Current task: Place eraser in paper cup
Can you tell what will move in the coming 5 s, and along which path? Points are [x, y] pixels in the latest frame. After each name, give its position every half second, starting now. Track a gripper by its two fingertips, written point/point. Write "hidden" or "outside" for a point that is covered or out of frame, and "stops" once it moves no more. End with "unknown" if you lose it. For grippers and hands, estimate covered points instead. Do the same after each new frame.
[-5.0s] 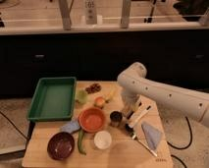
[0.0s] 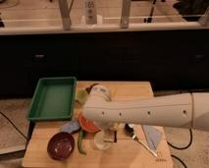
rectangular eraser with black edges: [110, 135] [110, 135] [110, 135] [110, 135] [110, 135] [110, 135] [110, 135] [109, 136] [106, 137] [104, 139] [102, 141]
robot's right gripper: [108, 131]/[106, 131] [107, 131]/[106, 132] [107, 132]/[105, 132] [107, 132]/[105, 132] [107, 132]/[105, 132] [107, 132]/[105, 132] [107, 132]/[105, 133] [106, 133]/[104, 133] [103, 135]/[101, 136] [99, 137]/[97, 138] [98, 139]/[97, 139]

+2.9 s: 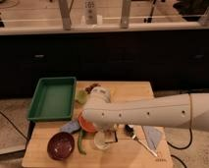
rectangular eraser with black edges: [110, 135] [109, 135] [107, 137] [104, 139] [103, 140] [103, 141] [103, 142] stops
robot's right gripper: [107, 132]/[105, 133] [106, 132]/[105, 133] [103, 135]/[102, 135] [100, 137]/[98, 137] [98, 139]/[97, 139] [99, 140]/[97, 140] [101, 140]/[97, 141] [109, 138]/[90, 143] [112, 137]/[87, 143] [113, 136]/[87, 143] [112, 135]/[87, 141]

